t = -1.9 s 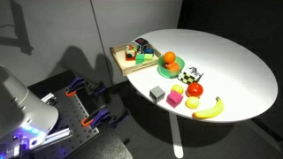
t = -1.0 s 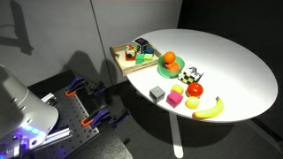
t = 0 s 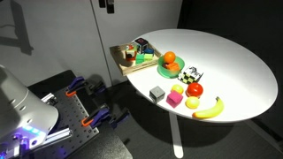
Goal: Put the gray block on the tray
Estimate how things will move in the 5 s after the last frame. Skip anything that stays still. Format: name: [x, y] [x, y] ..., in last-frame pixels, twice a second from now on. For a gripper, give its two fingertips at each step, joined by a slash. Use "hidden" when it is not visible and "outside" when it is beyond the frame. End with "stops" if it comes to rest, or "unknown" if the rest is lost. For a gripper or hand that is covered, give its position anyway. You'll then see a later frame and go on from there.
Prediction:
gripper: [110, 14]/[103, 9] [124, 31]/[117, 22] [139, 49]/[132, 39] [146, 66]/[139, 53] [146, 65]/[139, 53] [147, 68]/[140, 56] [154, 74]/[148, 61] [155, 81]/[146, 68] [156, 89]/[147, 77] [160, 93]/[151, 82] [162, 95]/[153, 84]

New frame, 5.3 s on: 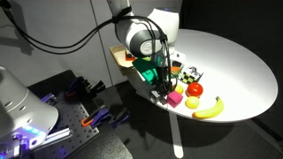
gray block: [157, 95] [157, 95] [157, 92] [158, 80] [156, 68] [154, 65] [153, 63] [151, 61] [148, 57] [144, 49] [142, 50]
gripper: [163, 97]/[153, 85] [161, 98]/[153, 89] [161, 94]/[155, 88] [161, 81]/[156, 76] [157, 69]/[153, 64] [156, 65]/[152, 59] [156, 65]/[151, 59] [154, 65]/[149, 59] [151, 58]/[146, 53] [148, 49]/[144, 45] [144, 48]/[139, 44]

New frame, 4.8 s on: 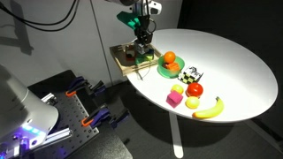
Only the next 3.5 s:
gray block: [141, 47] [142, 53] [145, 55] stops
gripper: [145, 48]/[140, 45] [144, 48]/[137, 44] [146, 45]/[137, 39] [145, 39]/[136, 33] [139, 35]/[130, 30] [137, 31]/[128, 25] [135, 23]/[126, 18] [132, 13]/[123, 7]

